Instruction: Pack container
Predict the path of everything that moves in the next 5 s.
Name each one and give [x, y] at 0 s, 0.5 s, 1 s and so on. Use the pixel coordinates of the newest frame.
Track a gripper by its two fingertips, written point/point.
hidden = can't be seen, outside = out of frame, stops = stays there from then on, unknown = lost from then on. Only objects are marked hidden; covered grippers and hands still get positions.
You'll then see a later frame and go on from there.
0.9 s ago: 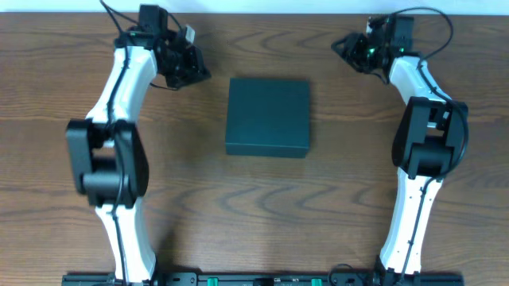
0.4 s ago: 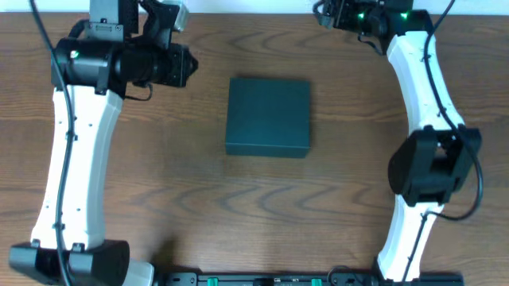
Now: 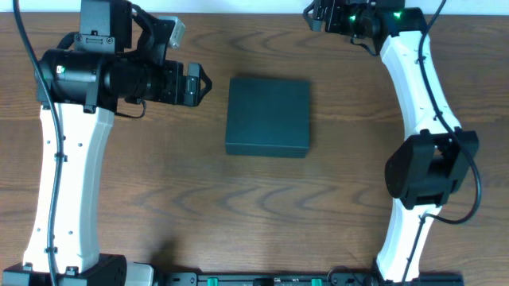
robot's left gripper: [170, 78]/[210, 85] [170, 80]/[209, 86] [109, 82]/[162, 85] [72, 182]/[130, 178] [112, 189]/[156, 185] [129, 187]/[169, 184] [131, 184]/[171, 181] stops
robot's right gripper: [305, 13]/[337, 19] [305, 13]/[337, 19] [305, 13]/[337, 19] [305, 13]/[337, 19] [305, 13]/[337, 19] [305, 13]/[337, 19] [305, 13]/[337, 19] [305, 13]/[337, 19] [296, 32]/[330, 37] [357, 52]/[422, 31] [384, 137]/[438, 137]

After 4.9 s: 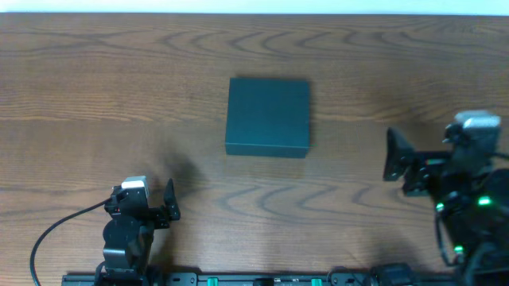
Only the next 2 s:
robot's right gripper: [390, 128]/[447, 126] [363, 178]/[404, 182] [356, 186]/[394, 191] [351, 191]/[388, 196] [351, 191]/[388, 196]

